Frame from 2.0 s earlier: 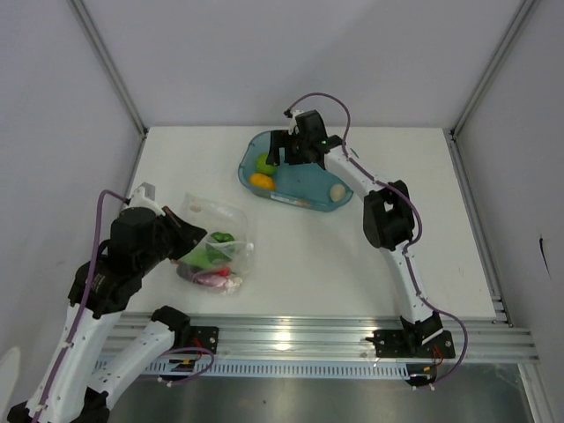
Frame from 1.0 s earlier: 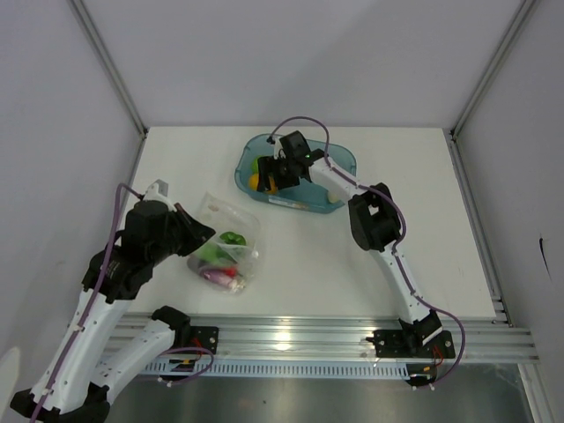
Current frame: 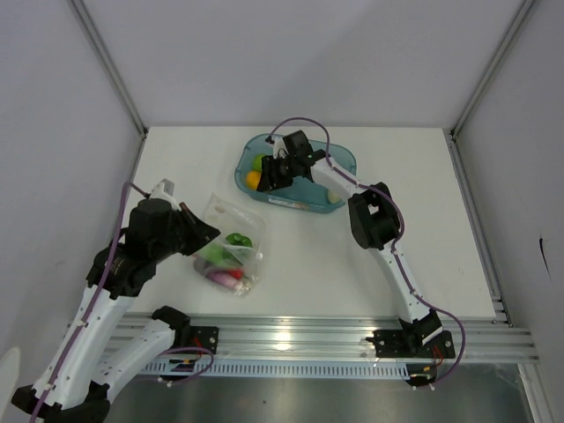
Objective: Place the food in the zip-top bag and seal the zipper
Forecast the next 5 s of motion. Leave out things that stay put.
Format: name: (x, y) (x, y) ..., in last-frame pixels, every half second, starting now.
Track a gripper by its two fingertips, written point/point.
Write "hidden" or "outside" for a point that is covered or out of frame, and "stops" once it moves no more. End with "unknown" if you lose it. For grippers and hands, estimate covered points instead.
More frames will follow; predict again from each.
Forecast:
clear zip-top bag: (228, 246) (232, 244) (236, 245) (237, 246) (237, 249) (238, 252) (239, 253) (237, 251) (226, 249) stops
orange-yellow fruit: (258, 181) (260, 176) (276, 160) (257, 187) (245, 218) (235, 230) (220, 248) (216, 247) (206, 245) (198, 255) (201, 255)
green bell pepper: (236, 248) (240, 249) (243, 252) (245, 254) (246, 256) (246, 257) (245, 257) (242, 256) (229, 254) (223, 264) (226, 264)
robot's left gripper: (218, 231)/(218, 231) (220, 231)/(220, 231) (233, 231)/(233, 231) (236, 231)/(236, 231) (233, 233)/(233, 233) (232, 235)/(232, 235) (232, 234)/(232, 234) (226, 234)/(226, 234) (207, 234)/(207, 234) stops
robot's right gripper: (259, 191)/(268, 189) (261, 189)/(271, 187) (276, 162)/(286, 159) (262, 193)/(273, 187) (251, 231)/(262, 224) (239, 236)/(254, 227) (237, 220)/(261, 205) (271, 150)/(300, 141) (262, 151)/(288, 144) (263, 168)/(286, 160) (253, 177)/(272, 163)

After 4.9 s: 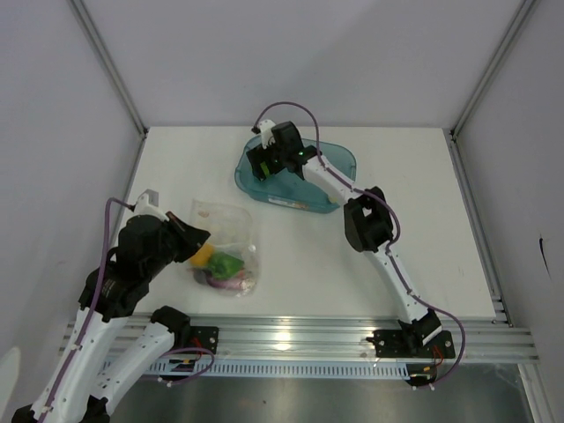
clear zip-top bag: (224, 249) (226, 248) (227, 247) (227, 246) (231, 246) (236, 246) (237, 248) (238, 251) (240, 252) (243, 253) (245, 252)
orange-yellow fruit: (201, 255) (202, 254) (202, 253) (203, 253) (209, 251) (215, 249) (218, 248) (219, 248) stops
round light-green fruit: (263, 168) (260, 177) (259, 177) (261, 178) hidden hidden (261, 217) (258, 229) (253, 243) stops
green bell pepper: (226, 264) (226, 263) (227, 263) (227, 263) (232, 263) (236, 264) (236, 266) stops
robot's left gripper: (208, 232)/(208, 232) (210, 231)/(210, 231) (212, 230)/(212, 230) (215, 231)/(215, 231) (223, 233)/(223, 233) (238, 234)/(238, 234) (242, 233)/(242, 233) (237, 237)/(237, 237) stops
robot's right gripper: (254, 174)/(274, 161) (257, 183)/(273, 165) (253, 181)/(267, 162) (254, 181)/(265, 167) (261, 179)/(274, 166) (273, 149)/(292, 137) (256, 222)/(267, 203) (253, 241)/(265, 223) (248, 242)/(266, 220) (307, 159)/(338, 155) (314, 161)/(342, 161)

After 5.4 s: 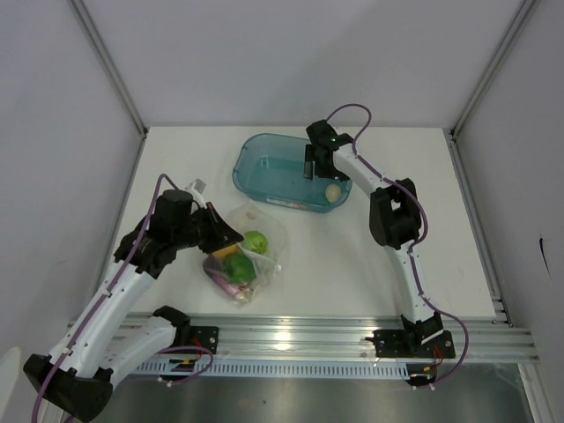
teal plastic bin: (293, 173) (294, 174) (294, 174) (296, 174) (297, 174) (299, 175) (300, 177) (301, 178) (303, 180) stops
cream-colored egg: (333, 192) (332, 195) (328, 198) (328, 200) (331, 202) (333, 203) (333, 203) (333, 204) (331, 208) (328, 210) (326, 210)
robot's right gripper: (314, 178)/(340, 180) (317, 183)/(341, 184) (321, 188)/(333, 189) (316, 191)/(337, 190) (316, 198)/(340, 193) (319, 204)/(341, 197) (323, 209)/(343, 201) (329, 211)/(342, 206) (328, 206)/(341, 200) (328, 188)/(331, 187) (317, 207)/(338, 201)

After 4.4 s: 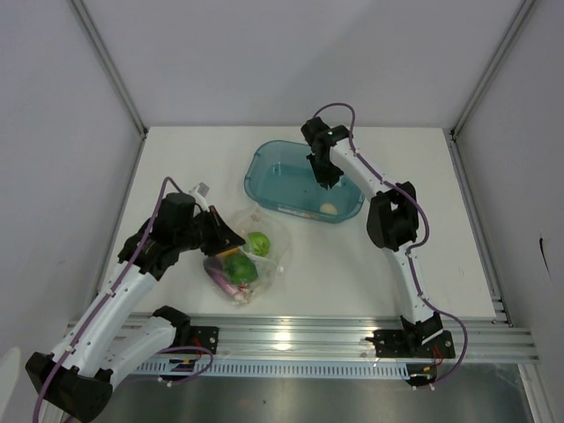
robot's right gripper: (328, 188)/(330, 187) (318, 205)/(338, 198) (313, 215)/(334, 209) (314, 212)/(337, 206) (317, 216)/(337, 211) (316, 223)/(335, 219) (319, 223)/(334, 220) (324, 204)/(337, 202) (328, 199)/(334, 198) (323, 204)/(344, 201) (320, 213)/(342, 207)

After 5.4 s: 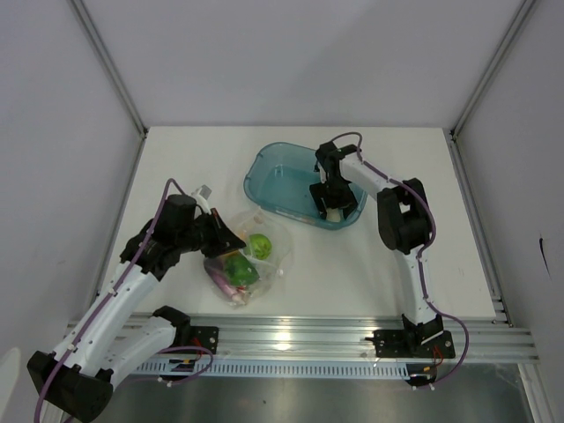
round light-green fruit: (259, 247) (259, 247) (259, 247) (259, 247) (259, 247) (259, 248) (257, 249) (254, 249) (250, 249) (250, 247) (248, 244)
cream-colored egg: (333, 215) (332, 214) (329, 211) (297, 202) hidden hidden hidden (271, 250) (269, 247) (268, 241) (266, 236)
robot's left gripper: (244, 244)/(244, 244) (244, 246)/(244, 246) (244, 246)/(244, 246) (244, 246)/(244, 246) (244, 246)/(244, 246) (243, 246)/(243, 246) (242, 246)/(242, 246) (241, 246)/(241, 246) (235, 234)/(235, 234) stops
robot's right gripper: (324, 223)/(344, 218) (322, 225)/(336, 222) (323, 215)/(337, 212) (286, 201)/(300, 196) (263, 227)/(276, 220) (257, 234)/(270, 228) (252, 236)/(273, 226) (257, 230)/(285, 217) (284, 268)/(305, 251) (258, 272)/(277, 255) (257, 259)/(266, 253)

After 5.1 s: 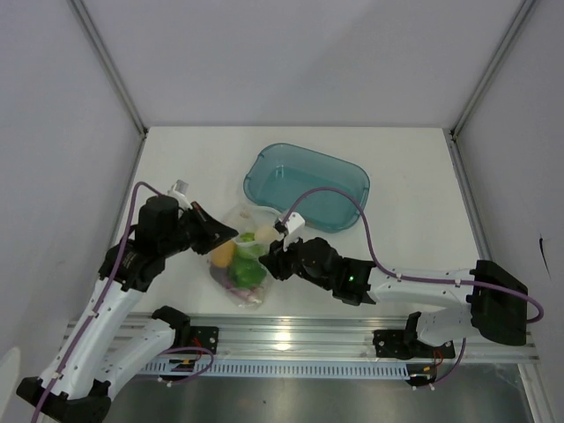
clear zip-top bag: (246, 254) (253, 240) (257, 240) (249, 246) (247, 249) (260, 245) (272, 249) (277, 260) (277, 260) (281, 263) (281, 263)
orange-yellow fruit: (222, 253) (233, 250) (238, 249) (225, 252) (219, 262) (236, 257) (253, 255) (258, 262) (259, 263) (263, 266) (263, 267)
round light-green fruit: (248, 244) (254, 236) (261, 235) (251, 239) (241, 245) (255, 242) (271, 243) (278, 253) (278, 254) (281, 257) (282, 257)
cream-colored egg: (265, 235) (262, 220) (266, 219) (264, 226) (250, 228) (259, 223) (271, 219) hidden hidden hidden hidden
green bell pepper: (247, 272) (261, 262) (268, 262) (256, 266) (256, 268) (270, 267) (280, 273) (284, 282) (284, 283) (287, 286) (287, 286)
purple eggplant: (234, 289) (259, 278) (265, 278) (248, 282) (246, 285) (266, 284) (282, 290) (285, 303) (285, 304) (288, 307) (288, 308)
robot's left gripper: (236, 232)/(236, 232) (236, 232)/(236, 232) (235, 233)/(235, 233) (235, 231)/(235, 231) (235, 236)/(236, 235) (224, 221)/(242, 216) (268, 206)/(279, 219) (291, 211)/(295, 222) (294, 227)/(294, 237) (294, 227)/(292, 242) (294, 222)/(294, 238)
robot's right gripper: (259, 258)/(265, 253) (274, 237)/(274, 237) (280, 236)/(280, 236) (268, 249)/(274, 237) (266, 243)/(266, 243) (286, 228)/(286, 228) (285, 248)/(285, 248) (286, 250)/(286, 250) stops

